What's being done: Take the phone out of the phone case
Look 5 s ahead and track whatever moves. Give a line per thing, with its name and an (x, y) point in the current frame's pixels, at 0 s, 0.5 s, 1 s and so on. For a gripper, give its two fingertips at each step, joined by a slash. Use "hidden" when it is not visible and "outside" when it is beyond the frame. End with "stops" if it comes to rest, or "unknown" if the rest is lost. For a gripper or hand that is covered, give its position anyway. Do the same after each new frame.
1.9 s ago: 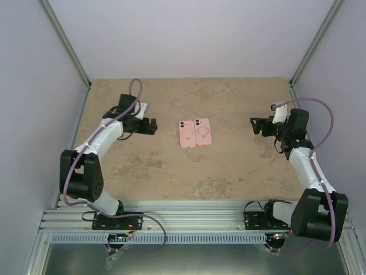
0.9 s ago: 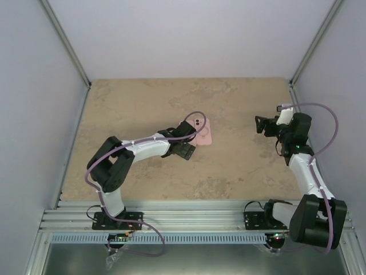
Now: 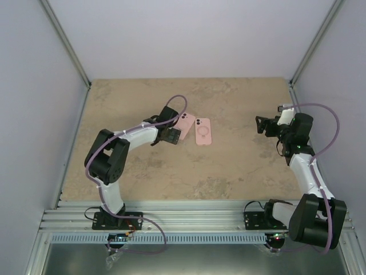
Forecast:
pink phone case: (184, 126) (183, 126) (183, 127) (181, 129) (180, 130) (180, 127) (187, 132) (192, 148) (193, 156) (192, 159) (192, 156)
phone with black screen: (184, 126) (183, 126) (183, 127) (181, 129) (180, 130) (180, 127) (187, 132) (192, 148) (193, 156) stops
robot's left gripper: (157, 130)/(175, 136) (169, 124)/(186, 132) (173, 123)/(190, 130) (174, 125)/(190, 131) (175, 125)/(188, 131) (171, 124)/(184, 130) (182, 128)/(190, 136) (189, 142)/(189, 152) (193, 154)/(190, 163) (194, 156)/(190, 165) (190, 146)/(188, 158)
robot's right gripper: (257, 118)/(276, 117) (252, 119)/(270, 117) (252, 120)/(269, 117) (252, 120)/(269, 118) (252, 121)/(269, 119) (250, 118)/(268, 113) (237, 118)/(250, 100) (223, 142)/(222, 117) (213, 153)/(208, 137) (207, 153)/(206, 149) (208, 151)/(207, 149)

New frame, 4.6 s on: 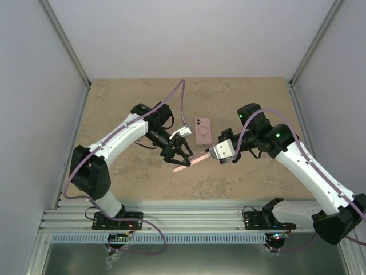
pink phone case: (192, 160) (192, 155) (191, 156) (192, 156) (192, 146) (194, 121) (201, 112) (202, 110) (203, 111) (204, 113) (205, 114)
phone with black screen: (192, 160) (192, 155) (192, 157) (192, 157) (192, 146) (194, 122) (201, 112) (202, 110) (203, 111) (204, 113) (205, 114)
robot's left gripper: (193, 157)/(190, 165) (184, 137)/(185, 154) (185, 147)/(185, 163) (189, 154)/(189, 159) (194, 151)/(194, 153) (192, 118)/(193, 119) (197, 111)/(197, 111) (198, 108)/(198, 109) (198, 108)/(198, 109) (188, 116)/(190, 125) (186, 130)/(187, 138)
robot's right gripper: (207, 153)/(206, 151) (208, 151)/(208, 149) (206, 153)/(205, 151) (206, 154)/(205, 152) (209, 153)/(207, 135) (218, 123)/(218, 109) (215, 114)/(212, 106) (209, 110)/(208, 106) (205, 107)/(205, 107) (208, 108)/(207, 107) (208, 112)/(208, 112)

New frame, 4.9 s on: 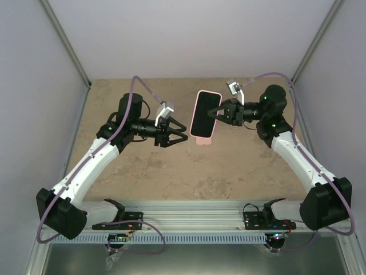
pink phone case: (205, 114) (205, 114) (205, 114) (205, 113) (205, 113) (206, 113) (208, 115) (208, 123) (209, 131) (207, 133) (203, 133)
phone with black screen: (205, 114) (205, 114) (205, 114) (205, 113) (205, 113) (206, 113) (208, 115) (208, 123) (209, 131) (207, 133) (203, 133)
robot's left gripper: (186, 129)/(187, 138) (186, 127)/(188, 134) (187, 125)/(189, 131) (187, 125)/(189, 131) (188, 126)/(190, 133) (188, 127)/(190, 132) (189, 127)/(191, 132) (190, 131)/(191, 136) (183, 125)/(186, 129) (182, 122)/(186, 129) (182, 121)/(184, 132)
robot's right gripper: (208, 112)/(208, 112) (208, 111)/(208, 111) (207, 111)/(207, 111) (207, 111)/(207, 111) (207, 111)/(207, 111) (208, 112)/(208, 111) (210, 113)/(209, 112) (211, 116)/(210, 115) (211, 128)/(209, 126) (209, 132)/(208, 131) (205, 131)/(204, 130)

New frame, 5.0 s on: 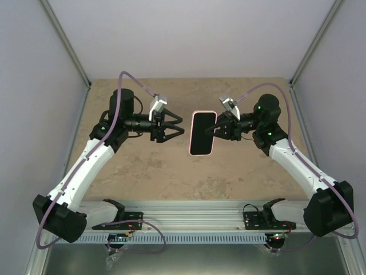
pink phone case: (203, 133) (201, 135) (199, 139) (199, 141) (200, 142) (201, 144) (203, 147) (205, 147) (204, 127) (204, 120) (204, 119)
phone with black screen: (203, 133) (201, 135) (199, 139) (199, 141) (200, 142) (201, 144) (203, 147) (205, 147) (204, 128) (204, 120) (204, 119)
robot's left gripper: (182, 121)/(184, 131) (182, 117)/(184, 128) (185, 118)/(188, 127) (186, 117)/(189, 124) (187, 120)/(189, 124) (188, 123)/(189, 126) (187, 124)/(188, 127) (180, 119)/(183, 123) (181, 124)/(183, 132) (187, 130)/(188, 140) (187, 128)/(188, 137)
robot's right gripper: (205, 131)/(204, 130) (203, 133)/(203, 131) (201, 137)/(201, 136) (201, 138)/(200, 137) (201, 140)/(201, 138) (202, 142)/(202, 141) (203, 143)/(203, 142) (208, 145)/(206, 143) (206, 125)/(205, 124) (206, 118)/(206, 117) (207, 117)/(206, 116)

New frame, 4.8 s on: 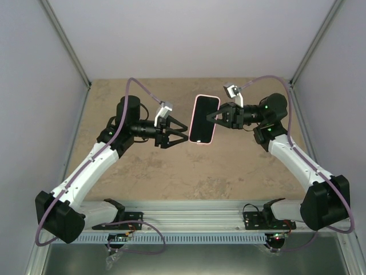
pink phone case: (204, 119) (205, 119) (205, 120) (205, 120) (205, 120) (206, 118) (206, 119) (203, 123) (199, 127) (198, 128) (198, 124)
phone with black screen: (204, 119) (205, 119) (205, 120) (205, 120) (205, 120) (206, 118) (206, 119) (203, 123) (199, 127) (198, 128) (198, 125)
robot's left gripper: (187, 129)/(188, 138) (187, 127)/(189, 136) (188, 129)/(189, 137) (187, 128)/(189, 137) (189, 130)/(189, 139) (187, 126)/(190, 133) (188, 126)/(191, 132) (190, 131)/(191, 136) (190, 130)/(191, 136) (192, 131)/(193, 136) (193, 130)/(193, 131)
robot's right gripper: (207, 117)/(206, 116) (207, 117)/(207, 116) (207, 118)/(207, 117) (208, 118)/(207, 117) (208, 118)/(207, 117) (209, 116)/(208, 115) (209, 117)/(208, 116) (204, 123)/(204, 122) (200, 126)/(200, 125) (199, 128)/(198, 127) (200, 124)/(200, 123)

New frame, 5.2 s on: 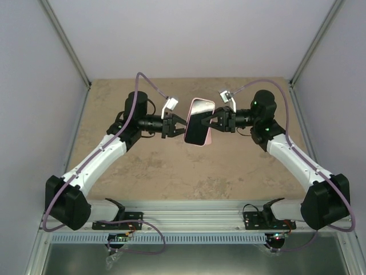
pink phone case: (199, 122) (194, 112) (188, 107) (185, 105) (184, 104) (184, 106) (183, 108) (180, 109) (176, 110) (168, 112) (157, 112)
phone with black screen: (199, 122) (194, 112) (188, 107) (185, 105) (184, 104) (184, 106) (183, 108) (183, 109) (182, 109) (181, 111) (182, 119)
robot's left gripper: (193, 127)/(193, 128) (188, 118)/(189, 118) (183, 114)/(184, 113) (181, 111)/(182, 110) (182, 111)/(182, 110) (181, 113)/(182, 112) (181, 113)/(181, 112) (180, 115)/(180, 114) (178, 119)/(178, 118) (165, 119)/(166, 118) (153, 118)/(154, 118)
robot's right gripper: (201, 122)/(201, 120) (207, 114)/(207, 108) (198, 103)/(207, 88) (183, 116)/(192, 98) (181, 122)/(188, 106) (181, 120)/(185, 109) (181, 118)/(182, 113) (181, 117)/(182, 115) (182, 111)/(183, 109) (184, 109)/(185, 108) (184, 120)/(184, 118)

